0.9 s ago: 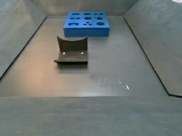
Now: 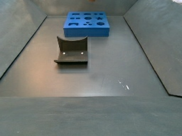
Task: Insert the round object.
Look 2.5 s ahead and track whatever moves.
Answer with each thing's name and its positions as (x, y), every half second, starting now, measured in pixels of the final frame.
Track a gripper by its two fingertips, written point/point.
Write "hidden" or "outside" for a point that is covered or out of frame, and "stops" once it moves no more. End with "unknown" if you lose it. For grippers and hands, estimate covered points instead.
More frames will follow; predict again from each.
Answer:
brown cylinder peg: (92, 0) (89, 4) (87, 7) (87, 9) (87, 11) (86, 12)
robot gripper: outside outside (84, 8)/(91, 8) (83, 9)/(91, 9) (82, 11)/(91, 11) (82, 12)/(91, 12)

